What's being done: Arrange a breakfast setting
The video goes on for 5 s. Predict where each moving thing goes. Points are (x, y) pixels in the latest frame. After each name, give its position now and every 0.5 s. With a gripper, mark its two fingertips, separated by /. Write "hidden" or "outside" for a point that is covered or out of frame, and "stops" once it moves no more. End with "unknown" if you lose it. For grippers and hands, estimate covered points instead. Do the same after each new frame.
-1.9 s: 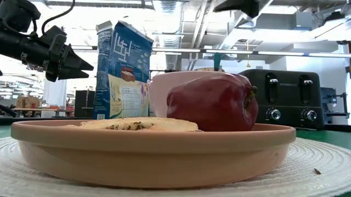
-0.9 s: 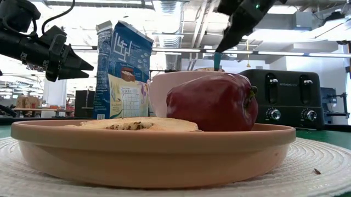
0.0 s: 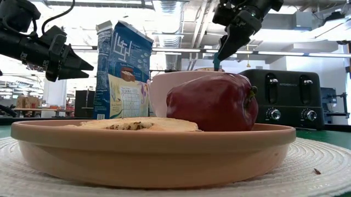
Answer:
spoon with teal handle: (214, 81) (214, 81) (214, 81) (214, 81) (215, 67) (216, 50) (222, 34) (247, 22) (271, 10) (280, 39) (275, 68)
robot's right gripper: (217, 56)/(213, 61) (216, 56)/(213, 60) (214, 57)/(213, 59) (214, 58)/(213, 59) (212, 56)/(212, 56) (214, 35)/(214, 35) outside outside outside outside (280, 9)/(279, 9)

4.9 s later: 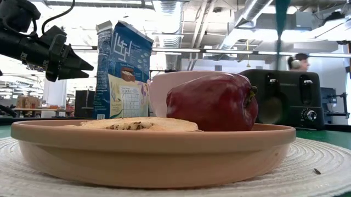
spoon with teal handle: (276, 66) (270, 75) (273, 80) (276, 83) (276, 84) (287, 83) (284, 146) stops
robot's right gripper: outside (270, 17)/(270, 17) (270, 24)/(270, 24) (274, 30)/(273, 30) (275, 29)/(274, 29) (290, 27)/(283, 30) (296, 26)/(285, 31) (314, 6)/(311, 14) outside outside outside

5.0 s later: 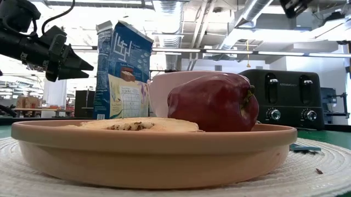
robot's left gripper: (88, 77)/(92, 69) (88, 77)/(92, 69) (88, 77)/(92, 69) (88, 77)/(92, 69) (88, 77)/(92, 69) (88, 77)/(92, 69) (88, 77)/(92, 69) (89, 75)/(92, 67) (88, 66)/(81, 53) (94, 51)/(86, 35) (94, 51)/(87, 35)
robot's right gripper: outside (303, 9)/(292, 19) (313, 38)/(301, 46) (320, 76)/(310, 83) (319, 99)/(312, 105) (319, 100)/(311, 106) (315, 46)/(306, 56) (285, 40)/(281, 48) (280, 43)/(277, 51) (280, 43)/(277, 51) (284, 41)/(279, 49)

